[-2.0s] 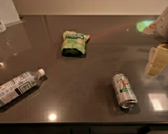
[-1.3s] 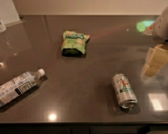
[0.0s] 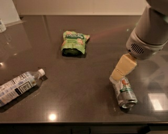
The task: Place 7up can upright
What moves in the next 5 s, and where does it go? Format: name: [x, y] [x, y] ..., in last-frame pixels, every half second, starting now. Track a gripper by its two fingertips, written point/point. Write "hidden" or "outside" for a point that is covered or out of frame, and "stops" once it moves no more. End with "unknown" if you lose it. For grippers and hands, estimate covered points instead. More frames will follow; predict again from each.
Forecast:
silver 7up can: [124, 91] [124, 91] [124, 91] [124, 91] [124, 91] [125, 91] [125, 91] [126, 88] [122, 76] [119, 66] [118, 60]
robot gripper with yellow fingers: [112, 81]/[139, 47] [110, 81]/[152, 58] [106, 82]/[155, 67] [102, 83]/[153, 74] [100, 86]/[150, 78] [103, 88]/[145, 82] [114, 90]/[135, 87] [115, 87]/[133, 83] [110, 77]/[127, 73] [106, 66]/[120, 62] [106, 59]/[116, 54]

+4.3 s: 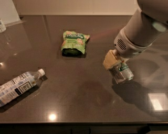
silver 7up can: [119, 68] [118, 62] [118, 56] [117, 53] [118, 55] [115, 56] [113, 58] [111, 59] stops
robot gripper with yellow fingers: [106, 68]/[121, 64] [106, 61]/[117, 56] [107, 55]/[113, 49] [107, 52]/[111, 44] [109, 55]/[112, 46] [107, 59]/[111, 47] [106, 62]/[109, 49] [104, 63]/[107, 50] [104, 63]/[107, 51] [104, 63]/[108, 51] [105, 63]/[108, 52]

